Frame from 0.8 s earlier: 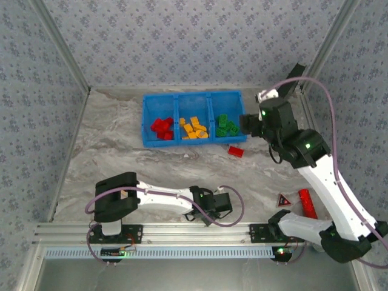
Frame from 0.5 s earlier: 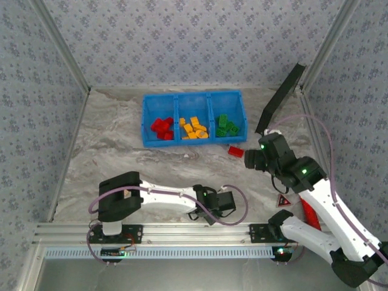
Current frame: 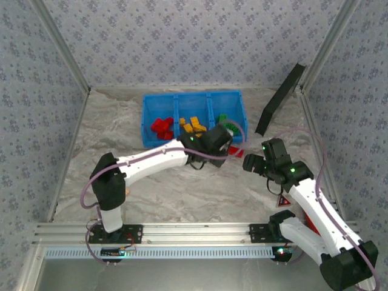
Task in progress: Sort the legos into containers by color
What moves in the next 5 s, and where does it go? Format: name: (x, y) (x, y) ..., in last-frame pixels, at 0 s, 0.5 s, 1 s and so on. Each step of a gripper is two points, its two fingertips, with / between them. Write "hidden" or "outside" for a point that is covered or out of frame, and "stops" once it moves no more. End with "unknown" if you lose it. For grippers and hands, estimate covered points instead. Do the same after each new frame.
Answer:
red lego brick: (236, 152) (236, 152) (236, 152) (235, 152) (234, 153) hidden hidden hidden hidden (162, 126) (162, 125)
robot's left gripper: (216, 153)/(222, 157) (234, 123)/(239, 126) (227, 126)/(235, 129) (227, 125)/(238, 130) (222, 102)/(237, 108) (201, 109)/(217, 117) (169, 122)/(187, 130) (127, 142)/(147, 145) (119, 160)/(139, 161) (119, 165)/(140, 166) (119, 166)/(141, 167)
robot's right gripper: (248, 162)/(268, 168) (241, 153)/(258, 159) (237, 152)/(254, 157) (230, 151)/(247, 155) (226, 151)/(244, 153) (229, 151)/(243, 153) (229, 151)/(242, 152) (208, 125)/(221, 123) (164, 111)/(176, 105) (160, 124)/(169, 116) (157, 128)/(167, 117)

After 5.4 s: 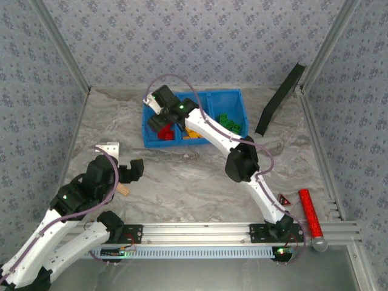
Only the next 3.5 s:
robot's left gripper: (114, 160)/(139, 160) (90, 151)/(115, 144) (100, 151)/(122, 146) (104, 143)/(125, 139) stops
robot's right gripper: (154, 122)/(166, 108) (195, 122)/(214, 107) (242, 145)/(265, 142) (251, 147)/(272, 149) (261, 148)/(281, 150) (253, 142)/(273, 140) (257, 140)/(277, 140) (257, 139)/(277, 139)

